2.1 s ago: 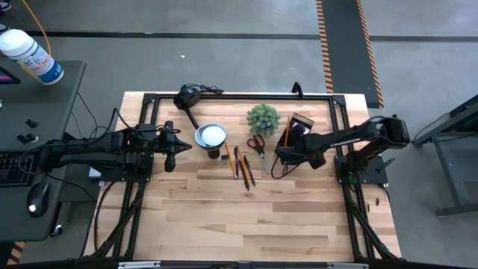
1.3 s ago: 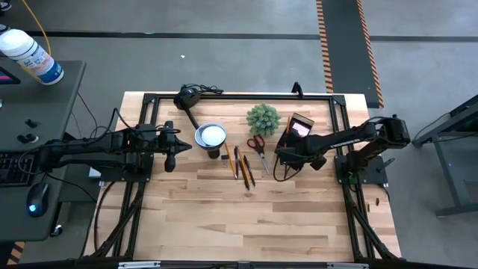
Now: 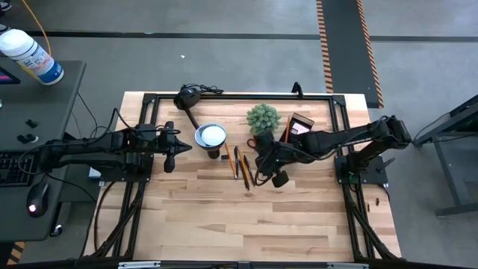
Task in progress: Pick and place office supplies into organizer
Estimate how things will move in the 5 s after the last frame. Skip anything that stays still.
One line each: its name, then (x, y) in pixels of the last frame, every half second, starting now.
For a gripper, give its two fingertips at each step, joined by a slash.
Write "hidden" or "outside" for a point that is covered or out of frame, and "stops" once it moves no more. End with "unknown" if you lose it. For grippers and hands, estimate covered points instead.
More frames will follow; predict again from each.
robot's left gripper: (192, 148)/(192, 148) (192, 148)/(192, 148) (197, 150)/(197, 150) (205, 168)/(205, 168) (217, 173)/(217, 173) (224, 167)/(224, 167) (226, 166)/(226, 166) (224, 165)/(224, 165) (230, 161)/(225, 162) (227, 161)/(222, 162) (225, 162)/(220, 164)
robot's right gripper: (257, 164)/(255, 160) (255, 170)/(253, 166) (254, 171)/(253, 168) (256, 172)/(254, 168) (261, 174)/(259, 170) (272, 175)/(270, 172) (284, 168)/(283, 165) (286, 167)/(286, 163) (280, 166)/(280, 163) stops

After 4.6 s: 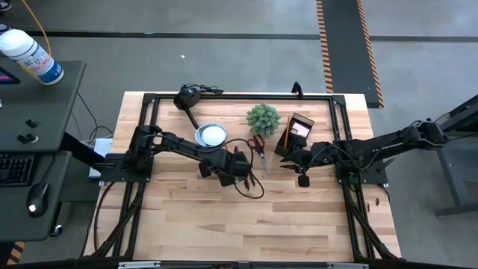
robot's left gripper: (227, 161)/(222, 163) (225, 163)/(220, 165) (225, 165)/(221, 167) (224, 166)/(220, 168) (222, 170)/(222, 170) (231, 175)/(231, 175) (255, 175)/(255, 175) (288, 161)/(288, 161) (302, 150)/(302, 150) (305, 143)/(305, 143) (304, 149)/(304, 149)
robot's right gripper: (279, 166)/(279, 162) (279, 166)/(279, 162) (279, 165)/(279, 161) (279, 165)/(279, 161) (279, 165)/(279, 161) (279, 164)/(279, 160) (286, 168)/(285, 165) (297, 168)/(297, 165) (305, 157)/(306, 154) stops

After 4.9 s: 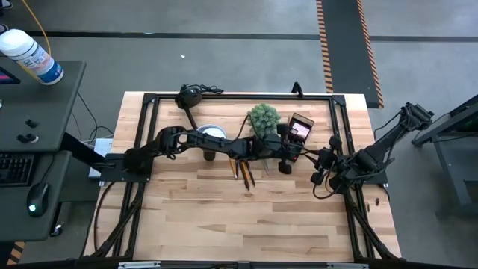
robot's left gripper: (303, 146)/(303, 146) (304, 154)/(304, 154) (300, 155)/(300, 155) (299, 156)/(299, 156) (299, 156)/(299, 156) (299, 155)/(299, 155) (300, 152)/(300, 152) (300, 149)/(300, 149) (301, 150)/(301, 150) (301, 150)/(299, 153) (300, 150)/(298, 154)

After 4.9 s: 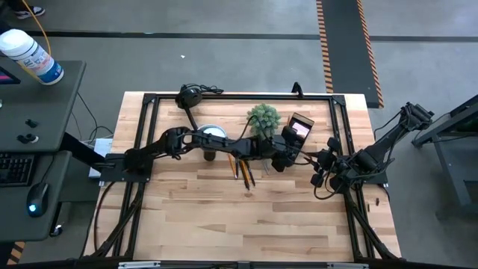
black gooseneck desk lamp: (202, 127) (203, 127) (204, 127) (205, 127) (212, 128) stops
robot's left gripper: (301, 146)/(299, 151) (289, 163)/(287, 168) (272, 173)/(272, 173) (256, 177)/(256, 177) (245, 179)/(245, 180) (227, 173)/(227, 174) (212, 183)/(212, 183) (203, 188)/(203, 188) stops
robot's right gripper: (304, 157)/(305, 154) (303, 158)/(304, 155) (296, 159)/(298, 155) (282, 155)/(284, 152) (277, 154)/(278, 151) (266, 158)/(267, 154) (256, 150)/(259, 144) (255, 146)/(261, 139) (254, 149)/(262, 141) stops

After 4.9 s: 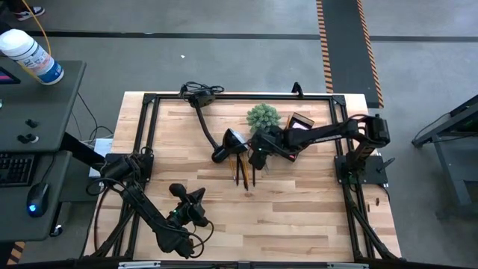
red-handled scissors: (259, 151) (259, 151) (259, 151) (259, 151) (259, 151) (259, 151) (258, 152) (257, 153) (263, 156) (274, 161) (277, 162)
robot's right gripper: (254, 152)/(261, 143) (258, 165)/(263, 155) (261, 168)/(267, 159) (260, 168)/(268, 161) (262, 169)/(266, 164) (263, 171)/(269, 166) (263, 172)/(267, 169) (266, 173)/(266, 172) (271, 174)/(272, 174) (278, 180)/(279, 180) (272, 175)/(272, 175)

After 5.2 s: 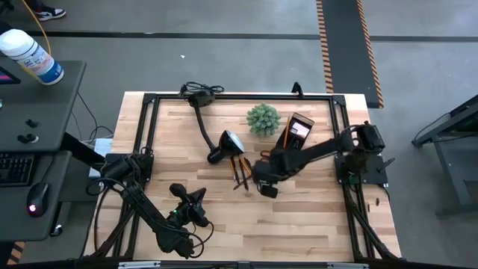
red-handled scissors: (277, 162) (277, 162) (277, 162) (278, 163) (278, 164) (274, 162) hidden hidden (284, 130) stops
robot's right gripper: (268, 176)/(268, 175) (265, 171)/(266, 164) (265, 169)/(265, 161) (265, 171)/(265, 165) (267, 169)/(267, 168) (257, 164)/(257, 163) (262, 130)/(262, 130) (275, 121)/(276, 120) (278, 124)/(281, 122) (274, 127)/(281, 121) (263, 158)/(266, 151)

